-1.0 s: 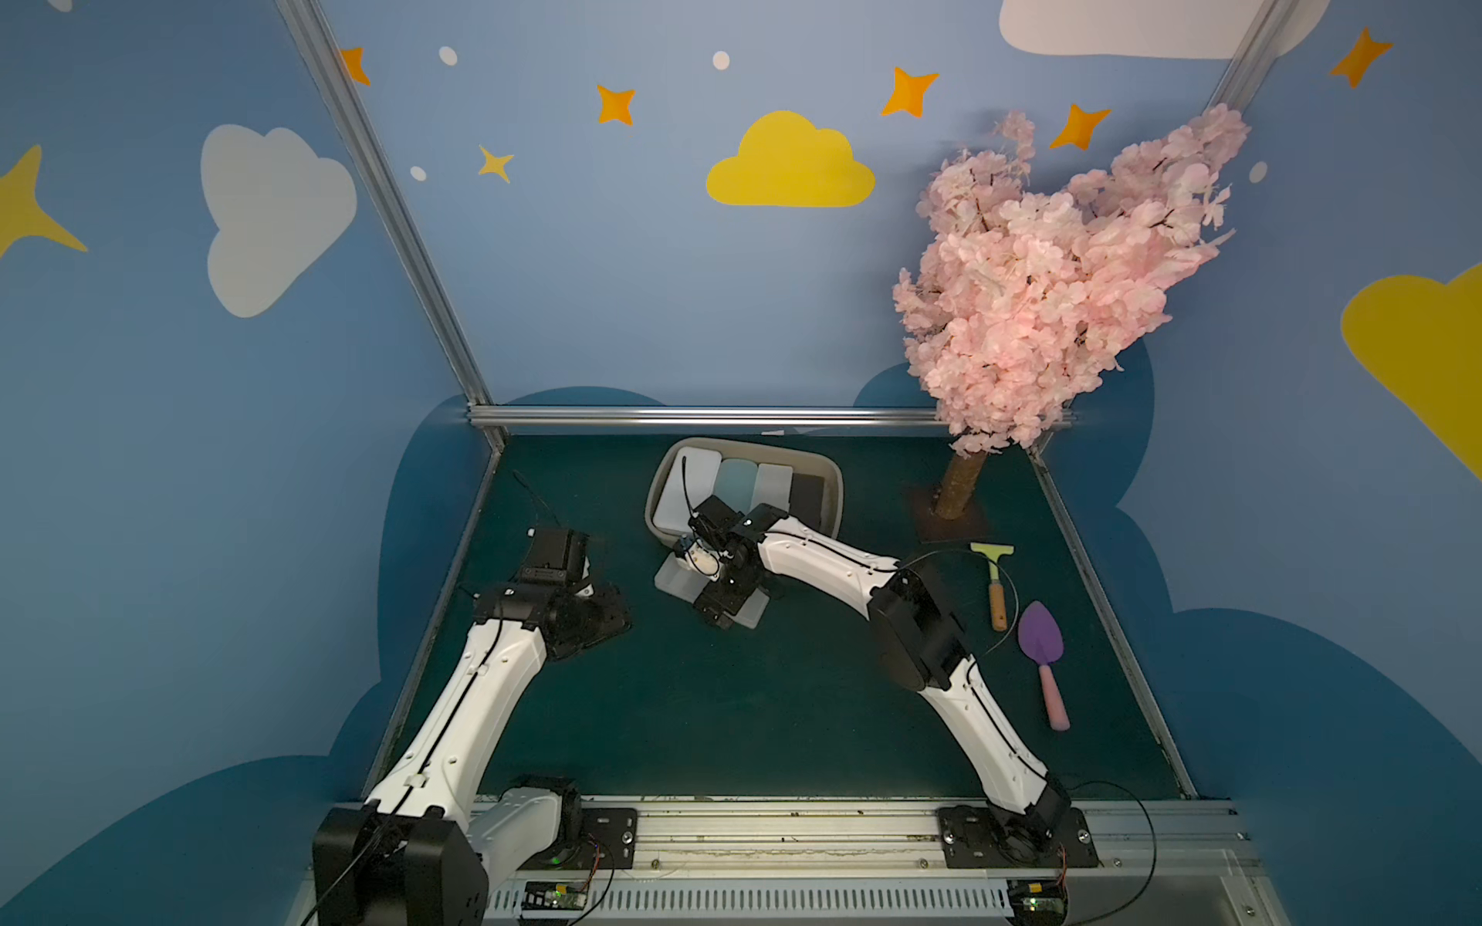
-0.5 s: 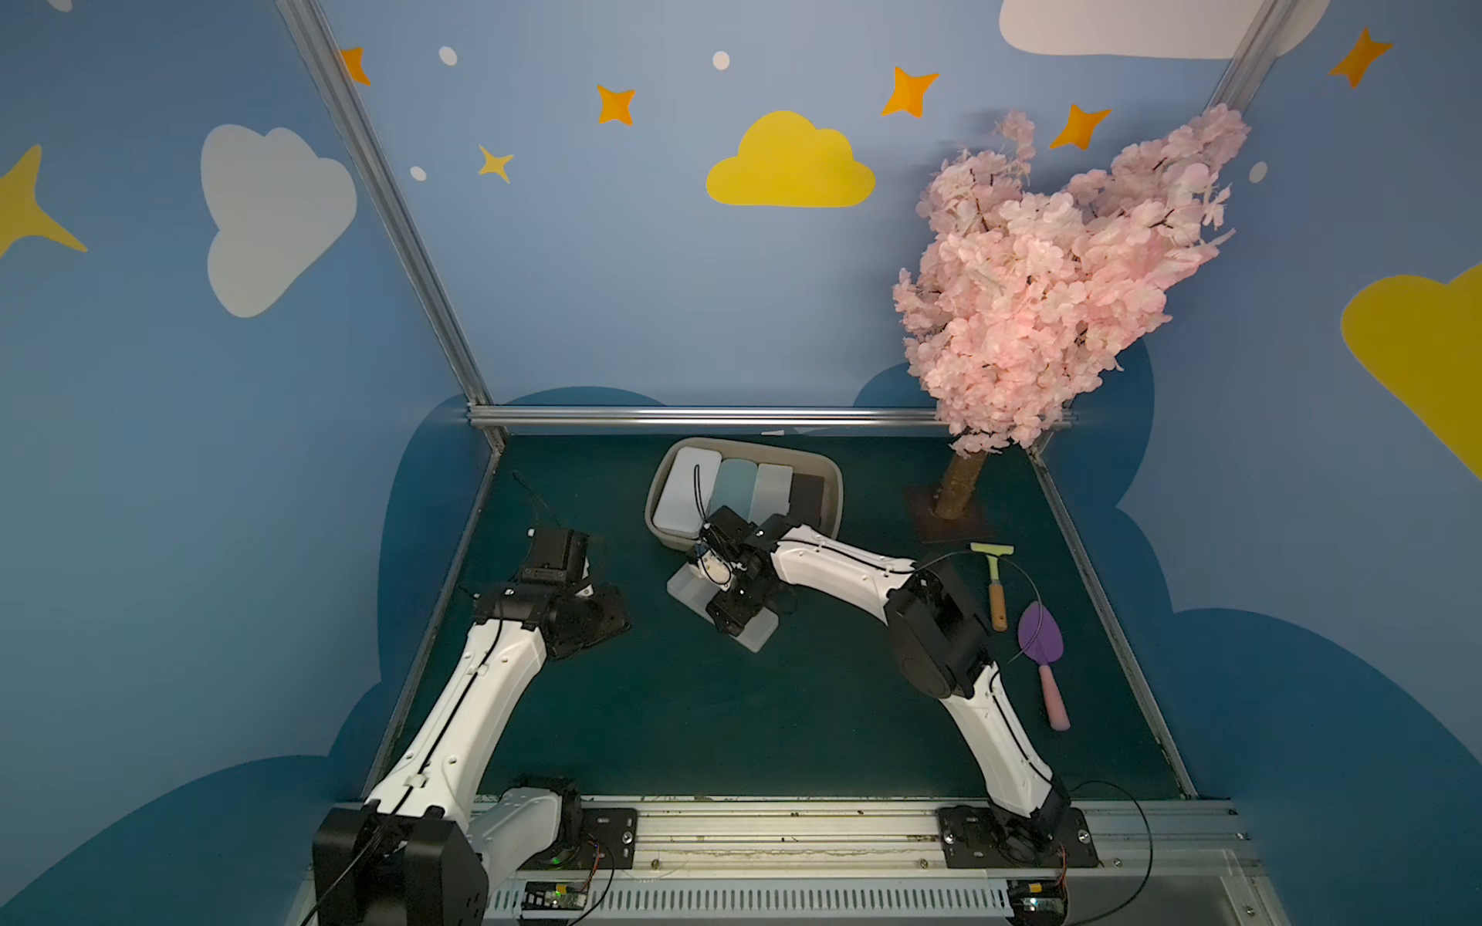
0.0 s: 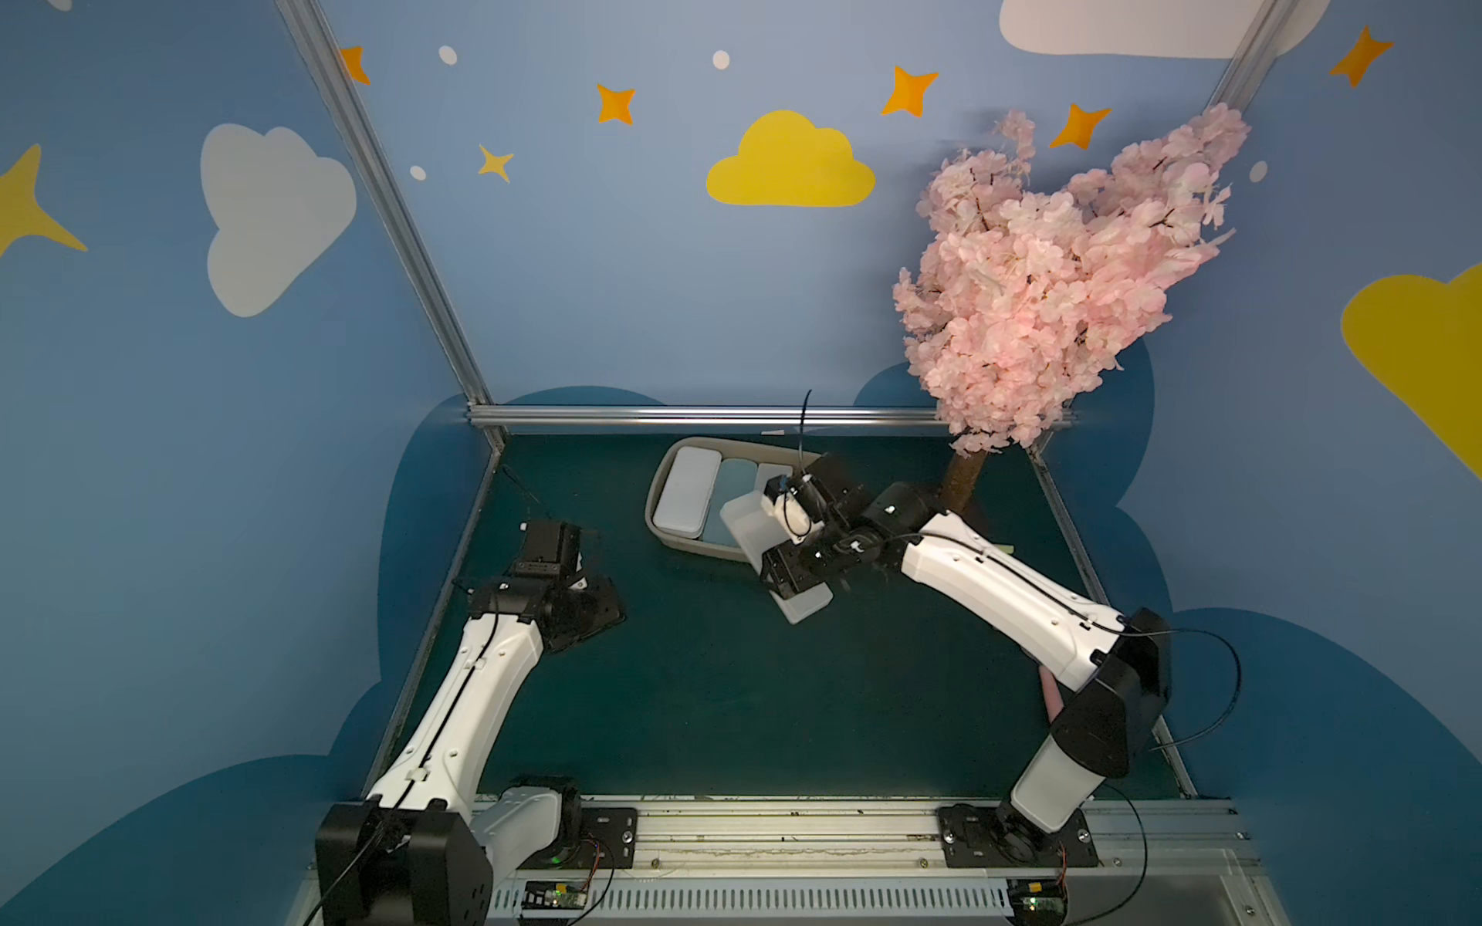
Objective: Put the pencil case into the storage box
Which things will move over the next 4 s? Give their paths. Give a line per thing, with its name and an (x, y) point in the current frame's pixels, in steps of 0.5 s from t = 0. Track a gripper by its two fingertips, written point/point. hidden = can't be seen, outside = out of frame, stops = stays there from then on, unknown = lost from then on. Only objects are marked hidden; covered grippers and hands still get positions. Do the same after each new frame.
light grey pencil case: (776, 556) (818, 498) (812, 505) stops
robot's left gripper: (592, 622)/(623, 606) (593, 613)/(624, 598) (588, 612)/(619, 596) (587, 611)/(617, 595) (586, 610)/(617, 594) (581, 599)/(613, 584) (551, 597)/(599, 582) (547, 587)/(594, 574) (562, 561)/(616, 555)
robot's right gripper: (766, 581)/(800, 564) (802, 503)/(839, 504) (797, 507)/(831, 510) (795, 508)/(828, 514) (790, 514)/(828, 523) (827, 481)/(882, 485) (962, 580)/(1022, 589) (956, 566)/(1011, 573) (949, 567)/(1003, 572)

